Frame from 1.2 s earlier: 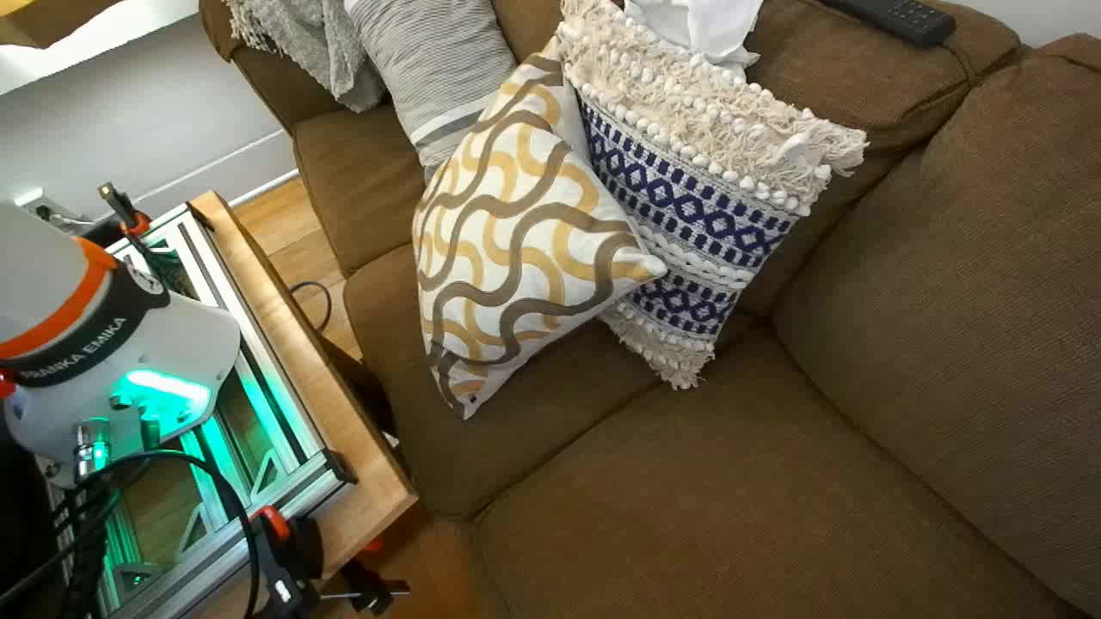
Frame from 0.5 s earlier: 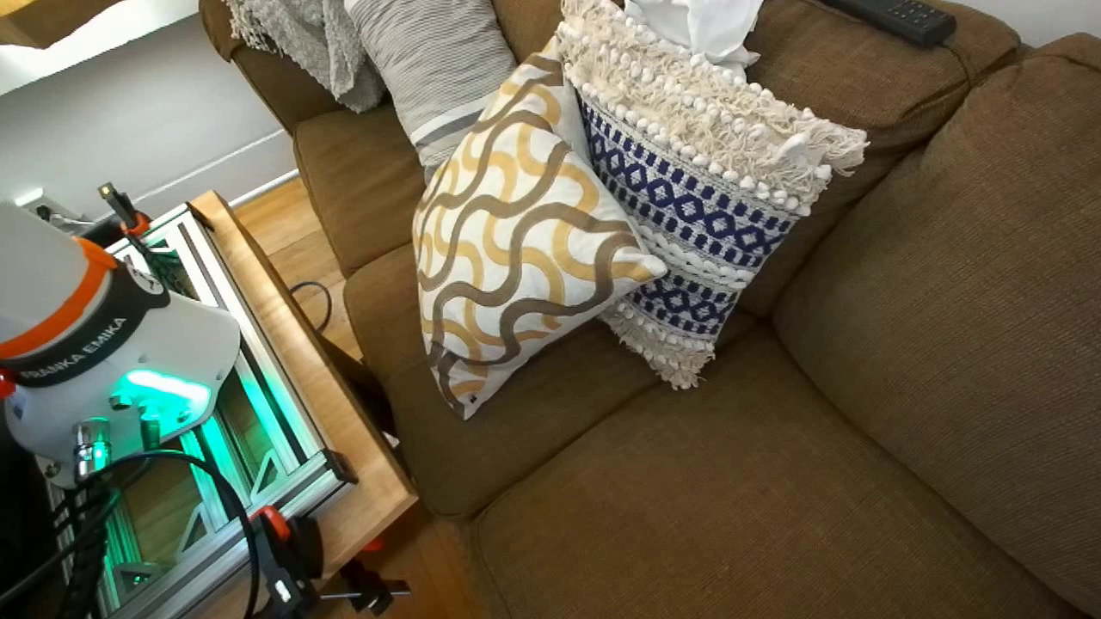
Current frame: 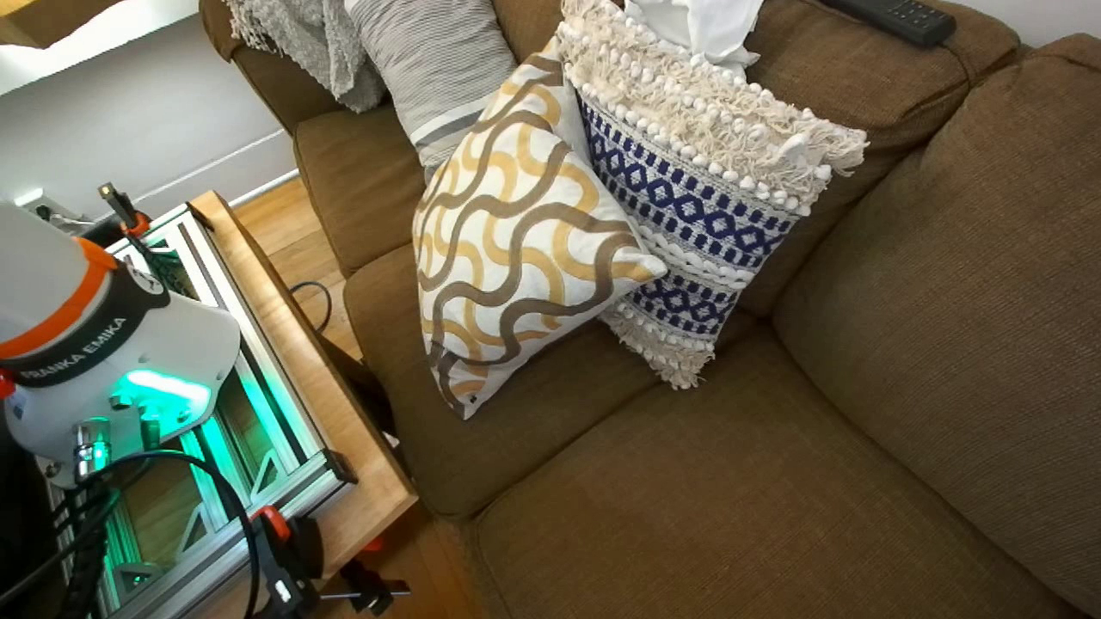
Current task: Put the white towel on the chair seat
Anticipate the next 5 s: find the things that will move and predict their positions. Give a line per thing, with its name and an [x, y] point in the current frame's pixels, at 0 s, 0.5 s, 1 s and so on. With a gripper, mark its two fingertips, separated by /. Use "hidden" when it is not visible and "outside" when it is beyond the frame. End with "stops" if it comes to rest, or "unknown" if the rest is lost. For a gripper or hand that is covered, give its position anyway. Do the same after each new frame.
white towel: [698, 22] [698, 22] [698, 22] [698, 22] [698, 22] [699, 23] [700, 24] [698, 22] [702, 22] hidden [792, 40]

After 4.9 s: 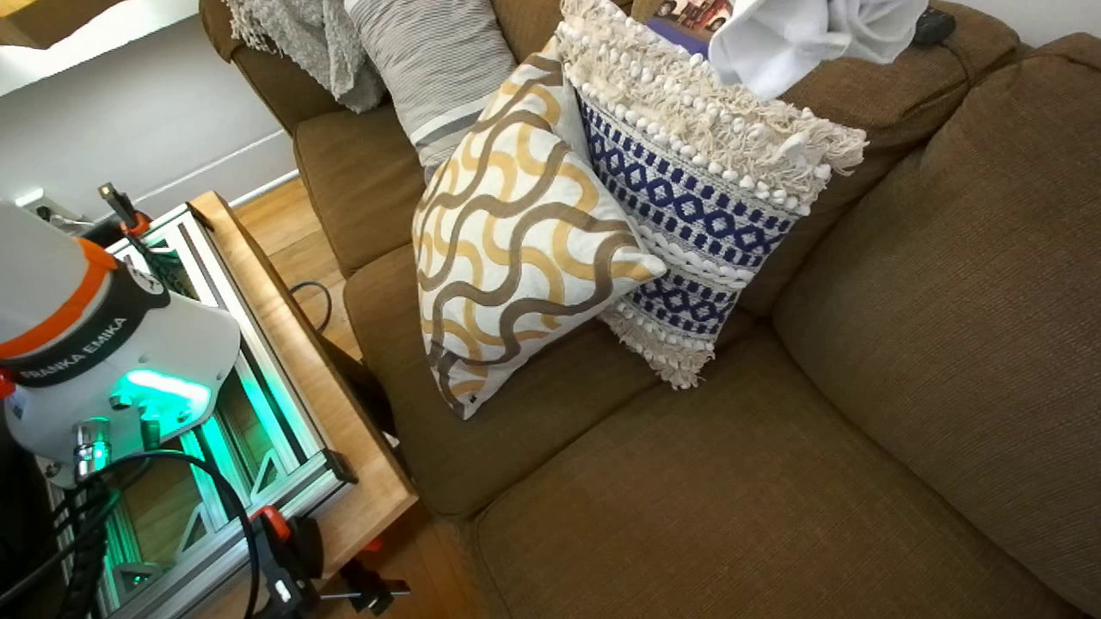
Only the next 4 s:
white towel: [805, 33] [755, 62] [710, 259] [667, 413] [651, 439] [690, 450] [748, 450] [764, 428] [757, 420]
robot gripper: outside outside outside [711, 348]/[688, 344] [695, 394]/[676, 388] [739, 413]/[720, 406] [797, 411]/[778, 405] [833, 382]/[792, 370] [848, 365]/[783, 344]

